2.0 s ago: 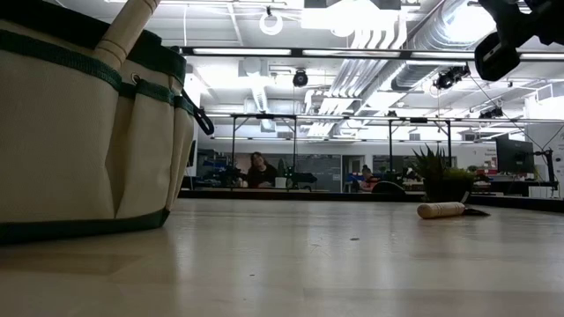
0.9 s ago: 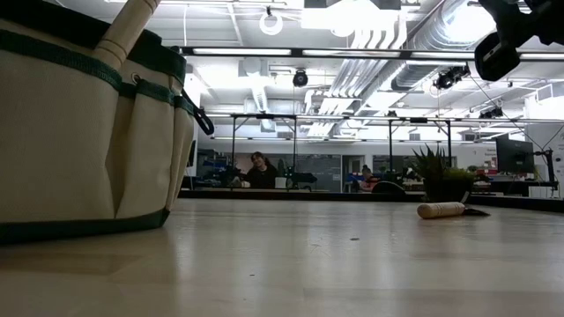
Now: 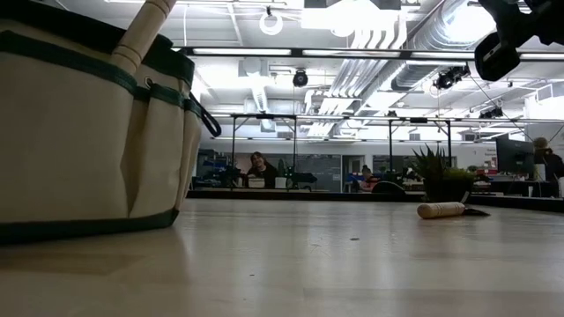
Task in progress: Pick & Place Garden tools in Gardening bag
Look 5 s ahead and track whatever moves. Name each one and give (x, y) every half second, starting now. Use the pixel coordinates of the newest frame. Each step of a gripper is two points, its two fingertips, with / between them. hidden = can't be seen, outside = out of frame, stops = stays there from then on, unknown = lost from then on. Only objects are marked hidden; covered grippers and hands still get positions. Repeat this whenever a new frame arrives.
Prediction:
robot's left gripper: outside outside outside outside outside outside outside outside (131, 52)/(135, 34) (118, 47)/(121, 34) (111, 52)/(113, 26)

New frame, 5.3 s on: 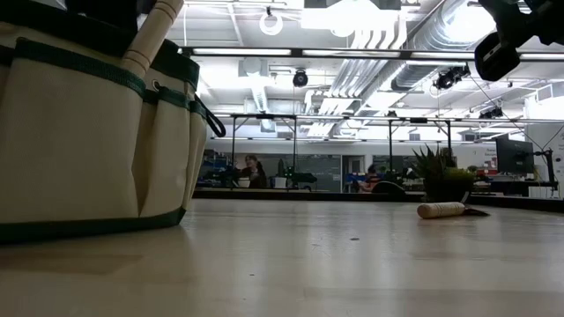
canvas gardening bag with green trim: (94, 123) (108, 127) (123, 131) (137, 135) (221, 156) (209, 154) (204, 151) stops
robot's left gripper: (133, 89)/(140, 64) (131, 126)/(141, 110) (143, 117)/(143, 116) (205, 118)/(205, 117) (244, 121)/(244, 121) (213, 139)/(213, 139) (190, 143)/(190, 143) (199, 138)/(199, 138) stops
robot's right gripper: outside outside outside outside outside outside outside outside outside/(427, 5) outside/(321, 14) (267, 32)/(280, 63)

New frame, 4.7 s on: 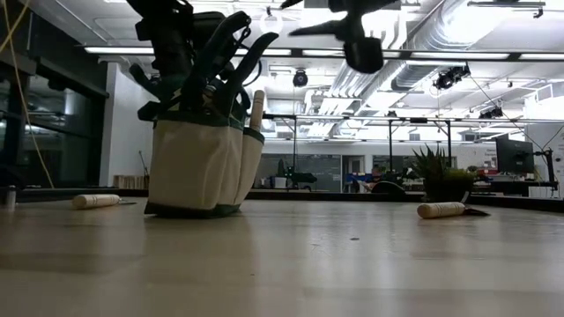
canvas gardening bag with green trim: (202, 148) (202, 148) (202, 148) (202, 148) (202, 148) (202, 148) (203, 148) (221, 147) (250, 148) (277, 154) (292, 156)
robot's left gripper: (199, 139)/(199, 139) (197, 141)/(202, 137) (191, 139)/(205, 125) (189, 102)/(198, 91) (165, 77)/(173, 68) (156, 71)/(163, 62) (155, 71)/(162, 63) (156, 71)/(162, 62) (164, 67)/(171, 57) (174, 63)/(182, 50) (192, 53)/(200, 37)
robot's right gripper: (283, 8)/(290, 31) (264, 43)/(278, 75) (256, 42)/(272, 72) (236, 57)/(258, 83) (233, 84)/(259, 107) (216, 106)/(243, 129) (226, 114)/(241, 126) (257, 110)/(257, 111) (302, 123)/(303, 123) (320, 117)/(320, 117) (327, 124)/(328, 124)

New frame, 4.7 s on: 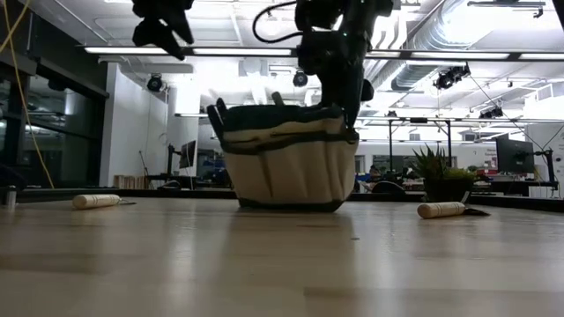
canvas gardening bag with green trim: (288, 156) (295, 156) (296, 157) (297, 159) (302, 160) (307, 160) stops
robot's left gripper: (184, 58)/(192, 44) (194, 52)/(202, 36) (200, 49)/(208, 33) (204, 46)/(212, 29) (204, 46)/(212, 29) (204, 44)/(212, 26) (202, 46)/(210, 27) (201, 46)/(210, 28) (202, 46)/(209, 29) (203, 49)/(207, 35) (197, 68)/(201, 55)
robot's right gripper: (325, 120)/(325, 120) (328, 127)/(329, 127) (323, 129)/(323, 129) (324, 137)/(324, 137) (326, 138)/(326, 138) (333, 140)/(334, 140) (330, 135)/(336, 138) (329, 117)/(342, 126) (315, 70)/(324, 79) (304, 81)/(304, 81) (294, 126)/(294, 126)

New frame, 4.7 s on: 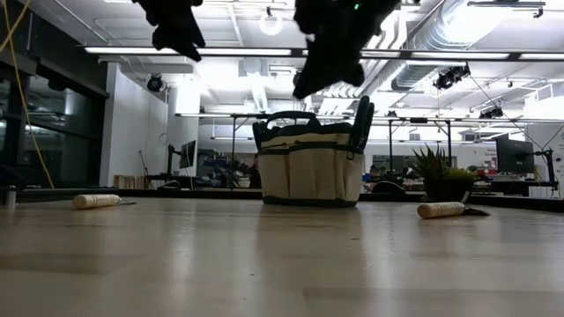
robot's left gripper: (201, 58)/(205, 45) (197, 69)/(200, 55) (197, 68)/(200, 53) (197, 68)/(201, 52) (198, 66)/(202, 50) (198, 66)/(203, 49) (219, 46)/(221, 27) (212, 43)/(209, 18) (182, 40)/(178, 15) (176, 46)/(172, 20) (176, 46)/(172, 20)
robot's right gripper: (296, 96)/(296, 96) (298, 124)/(298, 124) (298, 114)/(298, 114) (306, 129)/(306, 129) (305, 105)/(305, 105) (332, 67)/(334, 74) (403, 91)/(388, 103) (435, 146)/(409, 150) (445, 189)/(415, 188) (462, 228)/(427, 225) (459, 229)/(434, 227)

